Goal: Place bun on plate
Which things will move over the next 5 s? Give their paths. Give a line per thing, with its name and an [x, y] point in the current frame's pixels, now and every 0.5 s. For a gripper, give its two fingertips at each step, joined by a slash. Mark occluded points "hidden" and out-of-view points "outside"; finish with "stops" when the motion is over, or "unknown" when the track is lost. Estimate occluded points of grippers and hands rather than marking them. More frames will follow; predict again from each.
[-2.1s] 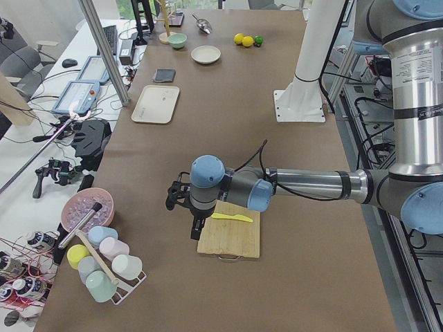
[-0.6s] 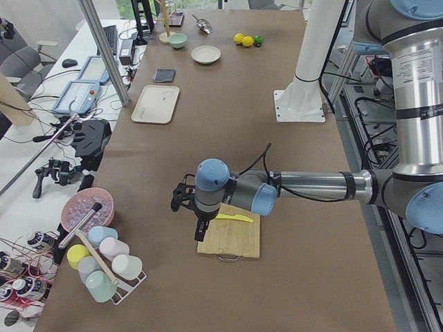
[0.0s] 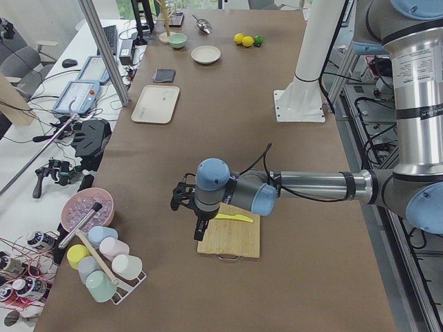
robot's left gripper: [200, 236]/[207, 213] [198, 232]/[205, 209] [198, 214]/[202, 193] [206, 195]/[208, 177] [213, 190]/[215, 174] [215, 187]/[218, 171] [215, 180]/[217, 164] stops
robot's right gripper: [226, 3]/outside [226, 3]/outside [225, 3]/outside [225, 4]/outside [226, 5]/[224, 1] [226, 13]/[225, 8] [217, 28]/[216, 23] [211, 42]/[210, 38] [207, 47]/[207, 44] [207, 49]/[207, 46] [207, 49]/[207, 48]

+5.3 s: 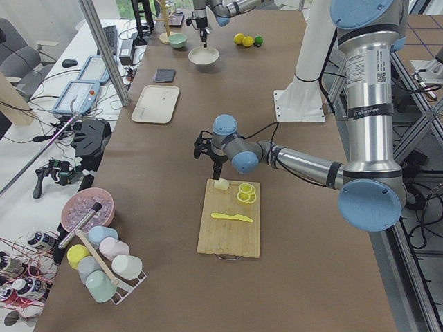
cream round plate: [204, 56] [210, 69] [217, 82] [221, 91] [224, 94] [226, 96] [227, 98] stops
pale steamed bun: [221, 184] [221, 184] [221, 184] [221, 184] [221, 184] [221, 184] [221, 181] [218, 173] [213, 147] [216, 121] [225, 101]
robot's left gripper: [216, 179]/[218, 162] [220, 181]/[222, 165] [222, 186]/[224, 170] [223, 190]/[225, 176] [222, 190]/[224, 179] [222, 189]/[223, 180] [222, 187]/[223, 181] [220, 181]/[221, 175] [212, 152]/[212, 146] [218, 123]/[218, 118] [226, 105]/[226, 100]
robot's right gripper: [206, 49]/[206, 49] [211, 55]/[211, 55] [219, 73]/[219, 73] [225, 84]/[225, 84] [227, 87]/[227, 87] [228, 88]/[228, 87] [228, 89]/[229, 87] [224, 83]/[227, 79] [217, 68]/[220, 65] [215, 61]/[217, 57] [214, 56]/[215, 52]

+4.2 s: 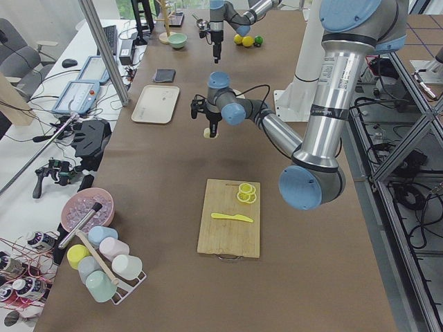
pale steamed bun: [210, 133] [219, 113] [227, 97] [228, 96] stops
robot's left gripper: [212, 138]/[212, 132] [222, 114]/[222, 109] [228, 100]/[227, 96] [231, 102]/[230, 97] [231, 103]/[230, 97] [223, 113]/[224, 102] [203, 144]/[208, 131] [191, 197]/[200, 179] [197, 214]/[205, 193] stops
robot's right gripper: [216, 65]/[219, 61] [215, 58]/[216, 54] [214, 54]/[215, 50] [214, 53]/[215, 49] [214, 53]/[215, 49] [210, 46]/[211, 42] [209, 33]/[209, 28] [211, 23]/[210, 17] stops

